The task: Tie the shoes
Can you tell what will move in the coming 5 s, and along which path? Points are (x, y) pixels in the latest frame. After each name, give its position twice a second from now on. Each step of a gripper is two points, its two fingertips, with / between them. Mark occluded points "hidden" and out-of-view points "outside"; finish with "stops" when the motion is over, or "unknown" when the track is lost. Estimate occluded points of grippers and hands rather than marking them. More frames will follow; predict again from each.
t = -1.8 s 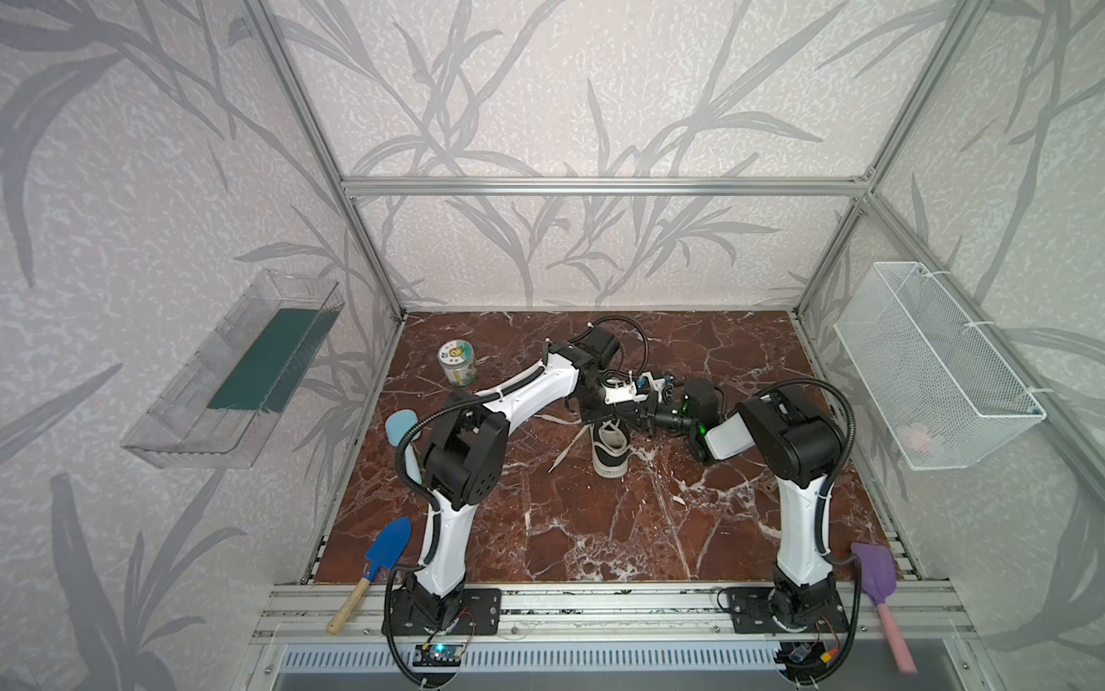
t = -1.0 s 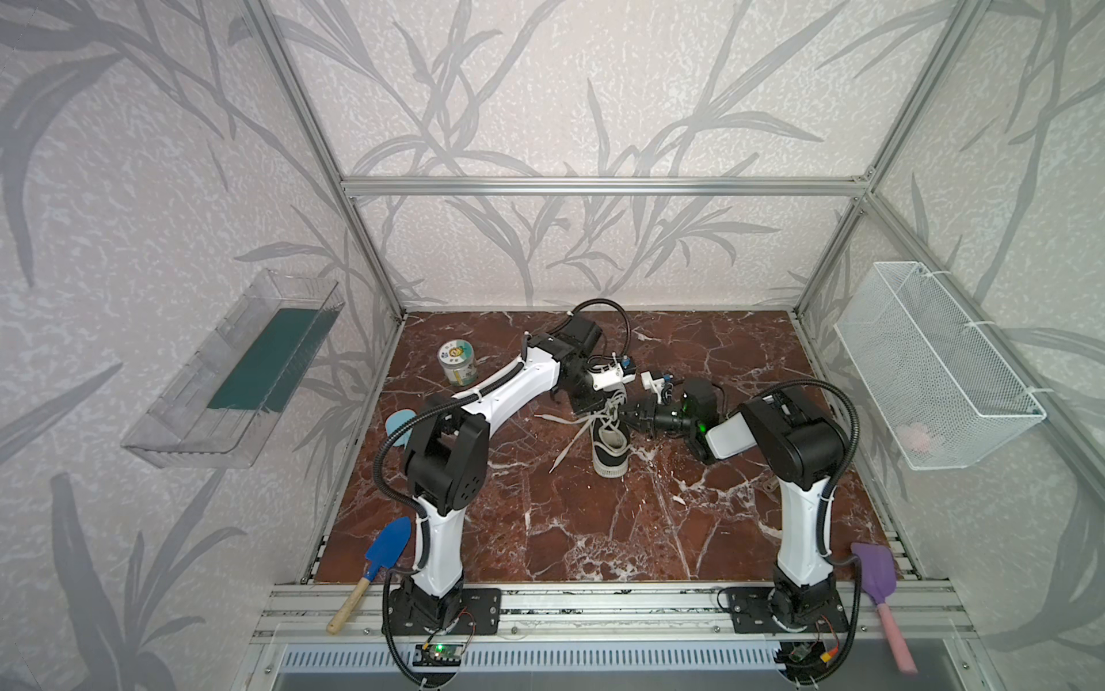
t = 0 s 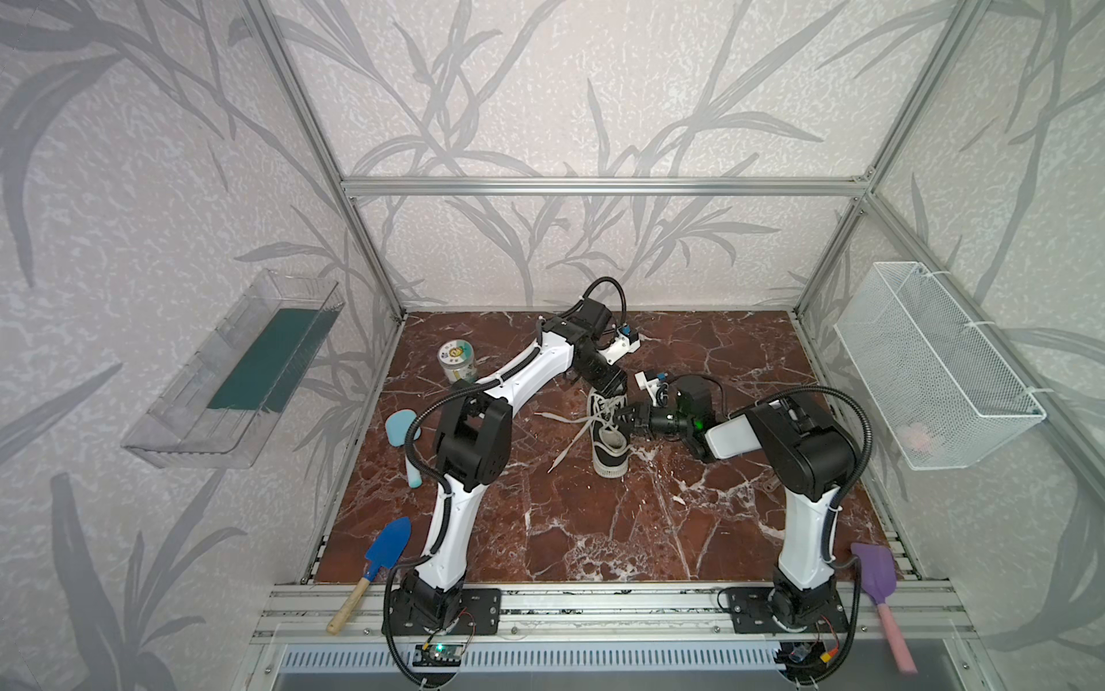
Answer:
robot's left gripper: (612, 379)/(627, 391) (616, 381)/(631, 393) (627, 396)/(627, 396) (625, 397)/(625, 397) (621, 389)/(621, 389) (613, 388)/(613, 388) (601, 391)/(601, 391) (593, 395)/(593, 395) (590, 395)/(590, 395) (587, 402)/(587, 402) (586, 404)/(586, 404)
robot's right gripper: (608, 418)/(608, 418) (608, 419)/(608, 419) (608, 419)/(608, 419) (609, 415)/(609, 415) (615, 418)/(615, 418) (624, 416)/(624, 416) (631, 418)/(631, 418) (639, 421)/(639, 421) (646, 424)/(646, 424) (655, 425)/(655, 425) (663, 428)/(663, 428)

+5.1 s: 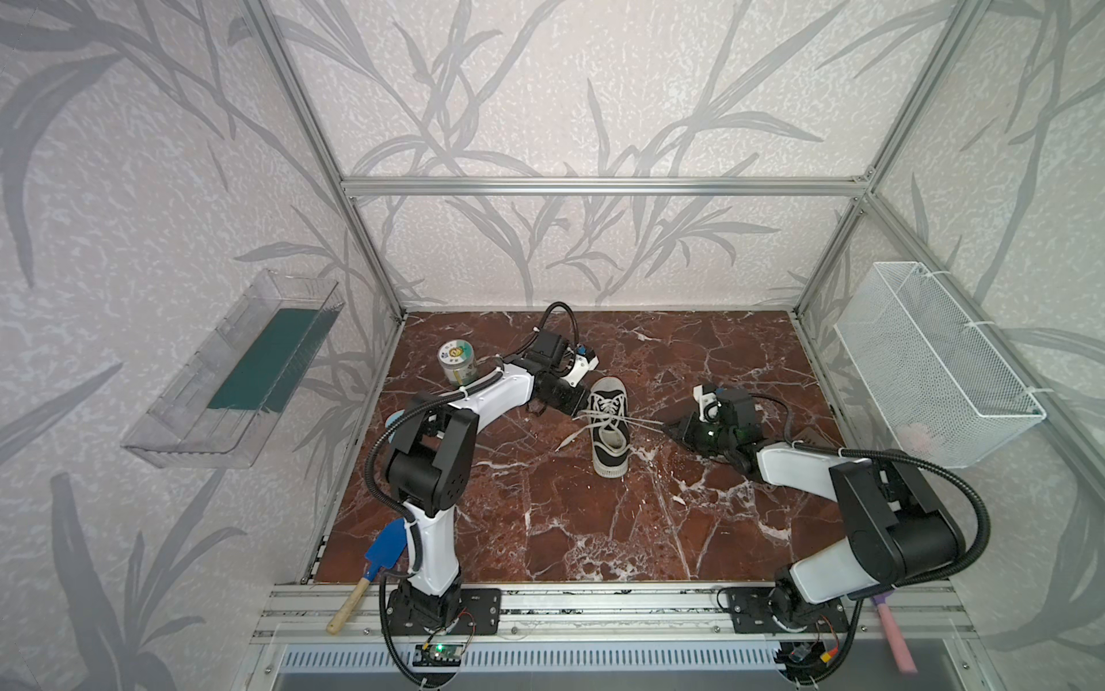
robot's left gripper: (585, 404)/(585, 404) (584, 403)/(584, 403) (585, 401)/(585, 401) (572, 397)/(592, 405) (558, 395)/(584, 408) (551, 421)/(572, 439) (550, 426)/(569, 446) (567, 429)/(575, 437) (572, 435)/(572, 435) stops
robot's right gripper: (664, 427)/(664, 427) (666, 428)/(666, 428) (669, 428)/(669, 428) (659, 424)/(669, 433) (667, 416)/(683, 424) (681, 408)/(702, 411) (709, 390)/(734, 390) (649, 395)/(664, 390) (615, 395)/(627, 389) (592, 411)/(601, 402) (589, 419)/(597, 409)

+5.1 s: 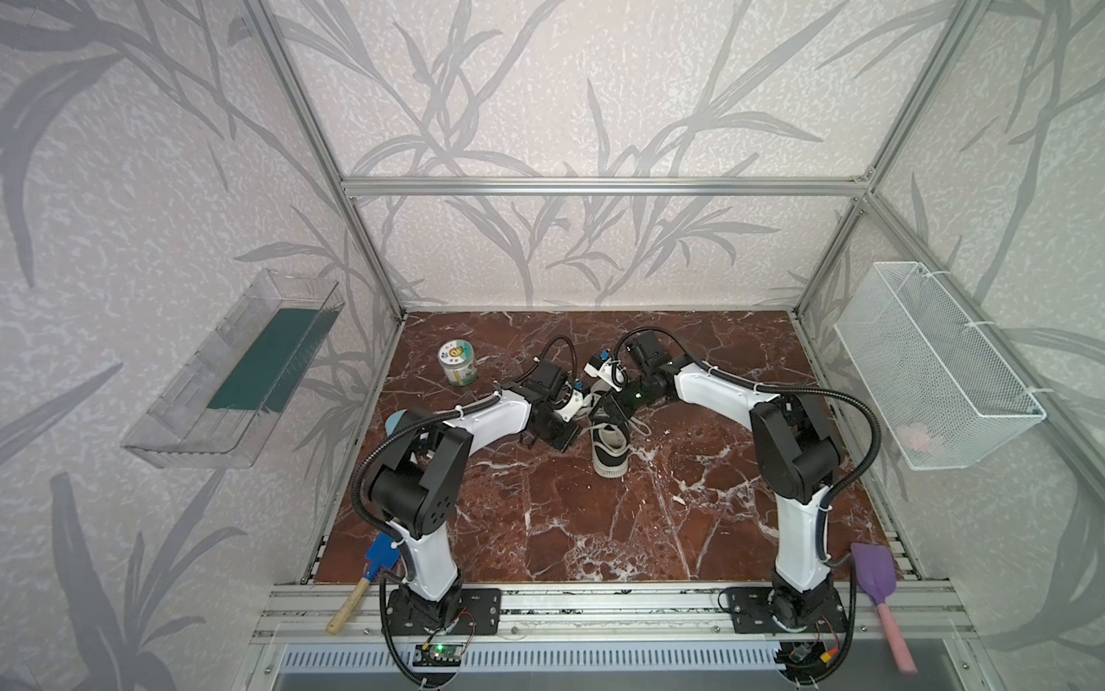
robot's left gripper: (576, 441)/(576, 441) (575, 441)/(575, 441) (574, 441)/(574, 441) (575, 430)/(575, 430) (577, 421)/(577, 421) (582, 410)/(582, 410) (590, 406)/(590, 406) (596, 403)/(596, 403) (605, 396)/(605, 396) stops
robot's right gripper: (589, 419)/(597, 410) (588, 415)/(595, 407) (591, 415)/(591, 415) (596, 414)/(596, 414) (597, 415)/(597, 415) (596, 418)/(596, 418) (596, 427)/(599, 419) (609, 415)/(616, 405) (617, 402)/(623, 399) (608, 400)/(612, 399) (604, 400)/(607, 400)

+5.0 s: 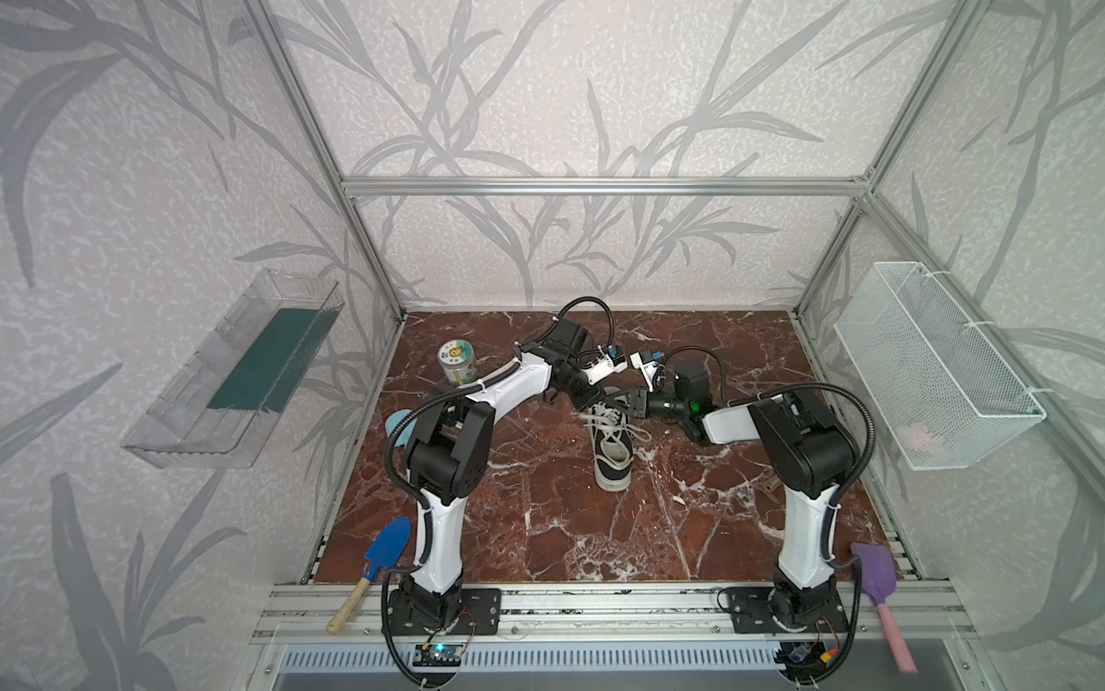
robot's left gripper: (607, 398)/(607, 398) (607, 393)/(608, 395) (590, 383)/(602, 400) (583, 400)/(596, 418) (584, 407)/(596, 423) (588, 424)/(588, 424) stops
robot's right gripper: (604, 400)/(607, 400) (605, 400)/(605, 400) (604, 402)/(604, 402) (604, 403)/(604, 403) (604, 404)/(604, 404) (605, 403)/(605, 403) (624, 402)/(624, 402) (643, 402)/(643, 402) (654, 408)/(654, 408) (660, 413)/(660, 413) (658, 416)/(659, 416)

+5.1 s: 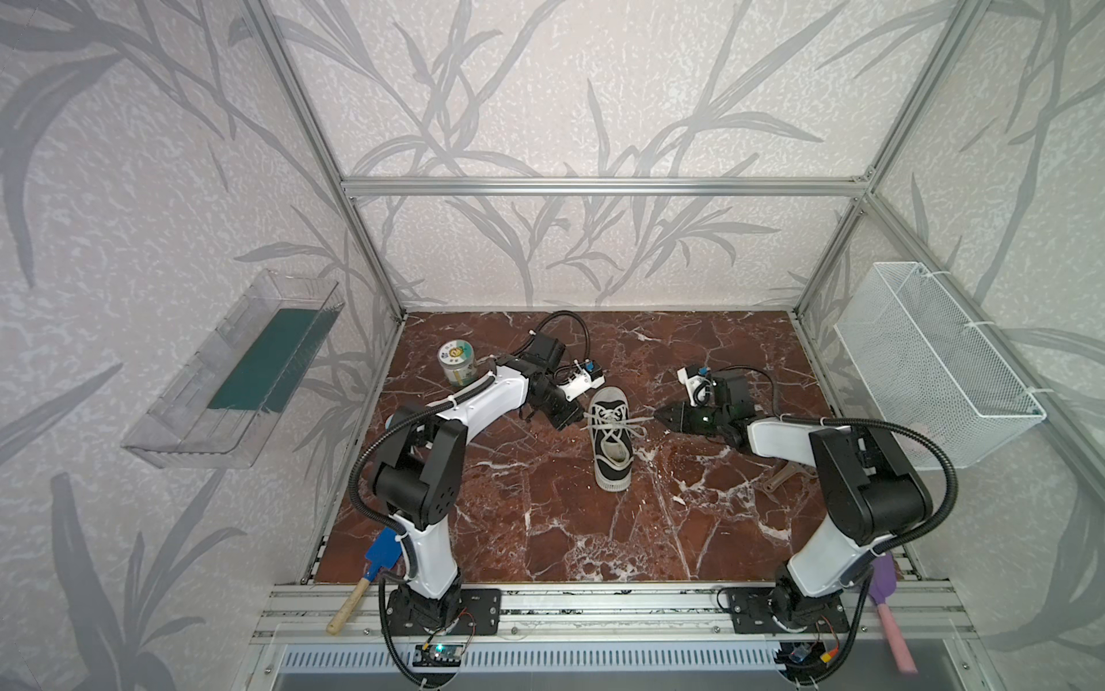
robot's right gripper: (655, 414)/(659, 415) (663, 415)/(668, 416) (635, 424)/(639, 421) (624, 430)/(629, 427) (622, 428)/(627, 425) (625, 425)/(629, 423) (633, 429)/(636, 428) (628, 435)/(632, 433) (627, 430)/(632, 426) (623, 432)/(629, 428) (625, 432)/(625, 432)

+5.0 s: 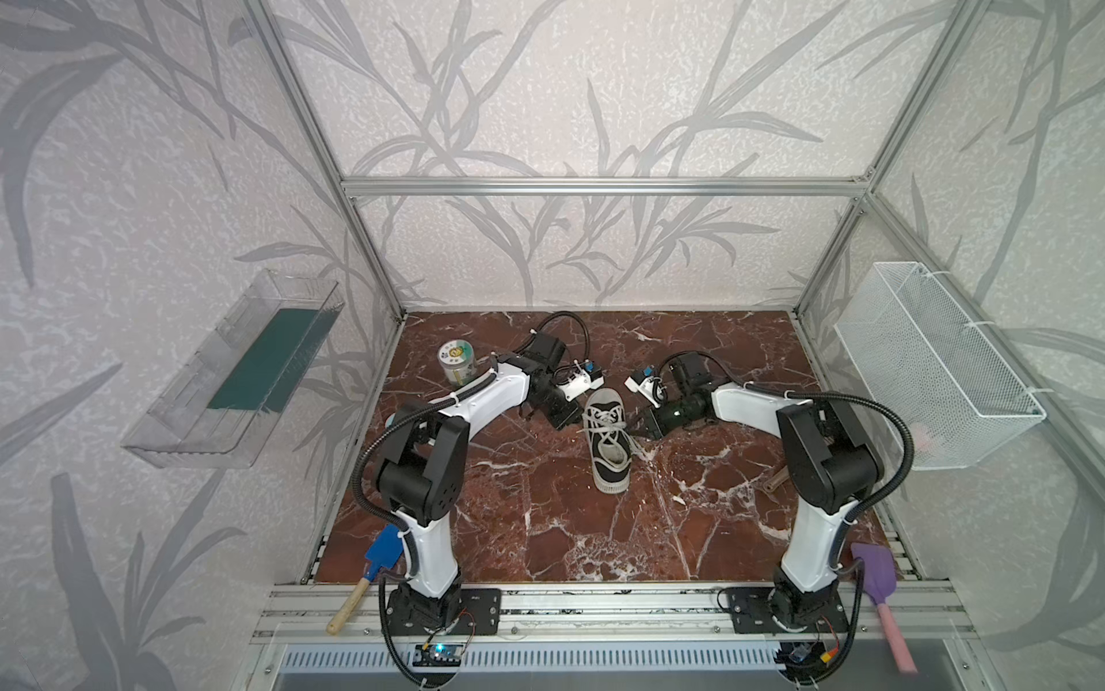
robot's left gripper: (583, 420)/(583, 420) (580, 419)/(580, 419) (578, 420)/(578, 420) (575, 419)/(575, 419) (574, 421)/(574, 421) (573, 422)/(573, 422) (572, 421)/(574, 423) (555, 415)/(569, 430) (561, 420)/(574, 433) (559, 426)/(576, 431) (571, 422)/(585, 422)
robot's right gripper: (625, 432)/(625, 432) (629, 428)/(629, 428) (633, 434)/(634, 434) (636, 437)/(636, 436) (640, 440)/(640, 440) (643, 438)/(643, 438) (642, 440)/(645, 439) (656, 428)/(672, 423) (629, 429)/(639, 422) (610, 427)/(621, 421) (606, 424)/(616, 418)

